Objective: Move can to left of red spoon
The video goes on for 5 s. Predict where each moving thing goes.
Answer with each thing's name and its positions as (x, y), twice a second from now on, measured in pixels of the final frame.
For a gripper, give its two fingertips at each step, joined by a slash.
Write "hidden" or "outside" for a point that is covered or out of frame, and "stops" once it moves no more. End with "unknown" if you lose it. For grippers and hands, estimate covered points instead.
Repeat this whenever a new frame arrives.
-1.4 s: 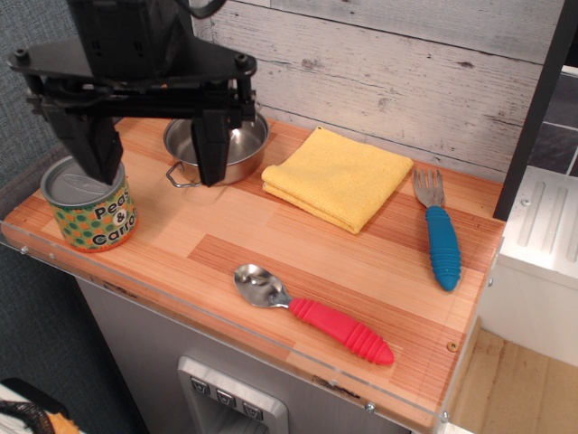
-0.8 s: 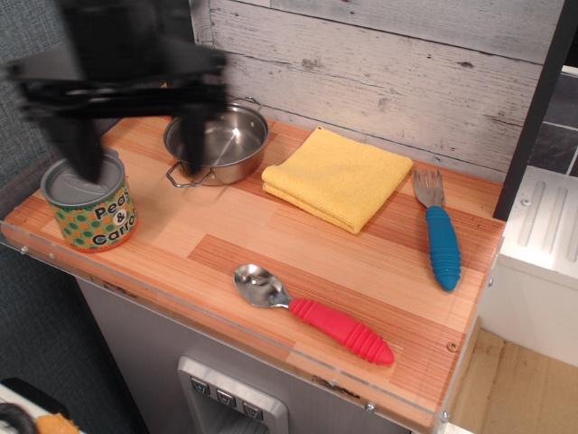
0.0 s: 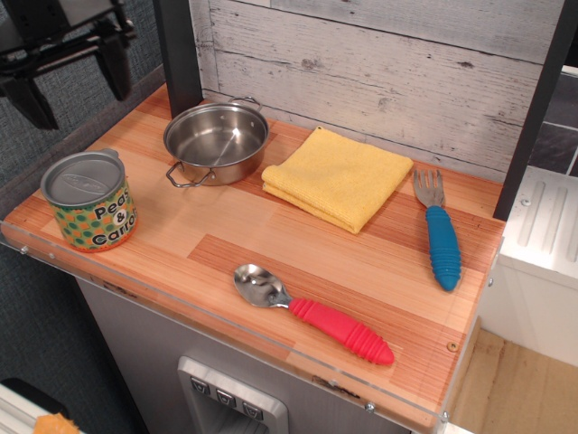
peas and carrots can: (90, 201) (90, 201) (90, 201) (96, 204) (107, 210) (123, 216) (162, 224) (182, 226) (200, 230) stops
black robot gripper: (51, 128)/(123, 99) (40, 138)/(104, 108) (31, 156)/(88, 125) (36, 178)/(90, 146) (50, 197)/(102, 162) (69, 213)/(119, 176) (109, 221)/(157, 182) (130, 221)/(178, 183) (147, 223)/(195, 185) (132, 201)/(183, 167) (121, 168)/(180, 138)

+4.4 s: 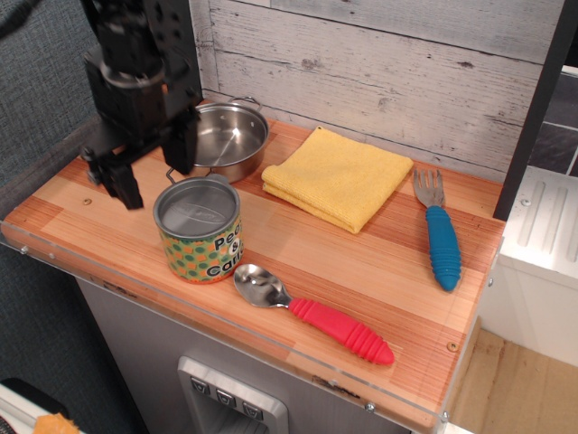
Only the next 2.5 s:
black robot gripper: (135, 208)/(183, 173) (123, 175)/(180, 144) (129, 146)/(200, 130) (178, 127)/(248, 123) (210, 94)/(280, 97) (214, 44)/(288, 42)

